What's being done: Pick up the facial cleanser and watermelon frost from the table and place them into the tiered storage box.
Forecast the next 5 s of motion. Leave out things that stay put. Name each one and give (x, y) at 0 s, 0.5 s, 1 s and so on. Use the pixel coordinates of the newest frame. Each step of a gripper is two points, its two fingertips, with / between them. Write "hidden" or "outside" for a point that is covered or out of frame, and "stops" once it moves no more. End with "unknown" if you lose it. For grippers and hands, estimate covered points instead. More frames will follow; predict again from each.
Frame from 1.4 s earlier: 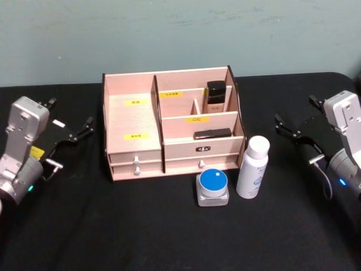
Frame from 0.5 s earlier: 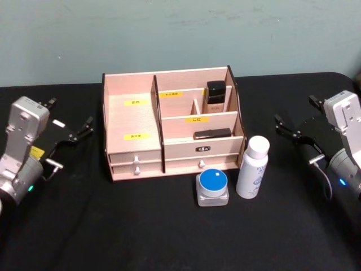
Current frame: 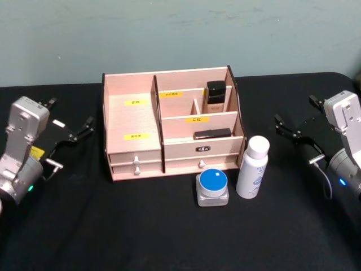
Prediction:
robot's right gripper: (279, 118)/(311, 100) (279, 118)/(311, 100) (284, 113)/(317, 95) (290, 106)/(325, 85) (272, 136)/(304, 111) (256, 160)/(285, 135) (254, 168)/(282, 146) (251, 171)/(278, 151) (244, 172)/(270, 152) (235, 166)/(261, 146) (233, 164)/(259, 145)

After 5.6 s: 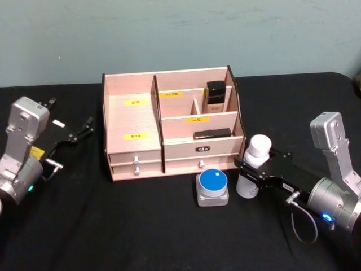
white bottle: (254, 167) (254, 167) (251, 160) (241, 142) (231, 125) (207, 110) (190, 91) (184, 79) (180, 79) (180, 80) (181, 87)
robot's right gripper: (238, 160)/(254, 148) (238, 160)/(254, 149) (241, 156)/(256, 144) (237, 135)/(253, 121) (213, 120)/(228, 105) (190, 104)/(205, 90) (173, 87)/(188, 73) (167, 73)/(183, 61) (165, 73)/(180, 62) (165, 74)/(180, 62) (166, 82)/(181, 71)

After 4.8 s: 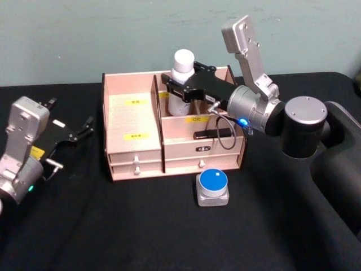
white bottle: (181, 84) (181, 93) (182, 96) (182, 99) stops
robot's right gripper: (166, 78)/(181, 66) (166, 88)/(180, 76) (167, 93)/(182, 82) (168, 94)/(183, 83) (165, 97)/(186, 81) (166, 97)/(191, 77) (188, 111)/(214, 87) (210, 171)/(235, 147) (209, 196)/(233, 172) (211, 192)/(234, 167) (206, 193)/(229, 169)

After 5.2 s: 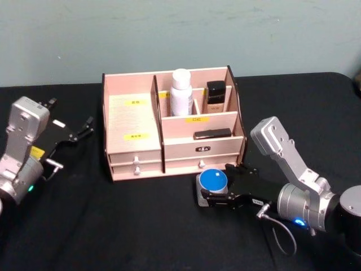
clear jar with blue lid: (213, 188) (213, 188) (213, 188) (212, 186) (212, 184) (211, 182) (193, 169) (171, 153) (147, 134) (134, 122) (130, 115)
robot's right gripper: (205, 193)/(228, 169) (201, 194)/(224, 170) (201, 195)/(223, 171) (204, 191)/(220, 173) (204, 191)/(220, 174) (203, 187)/(220, 169) (192, 172)/(209, 152) (161, 156)/(178, 135) (137, 138)/(154, 117) (123, 125)/(141, 106) (120, 116)/(138, 98)

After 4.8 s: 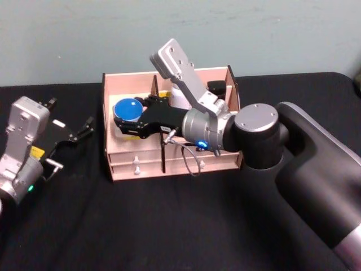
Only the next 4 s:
clear jar with blue lid: (129, 118) (131, 110) (132, 113) (133, 115) stops
robot's right gripper: (120, 121)/(137, 103) (122, 112)/(140, 95) (123, 116)/(141, 100) (123, 117)/(142, 101) (119, 114)/(144, 91) (121, 91)/(148, 66) (174, 53)/(208, 31) (234, 46)/(271, 30) (258, 65)/(293, 53)

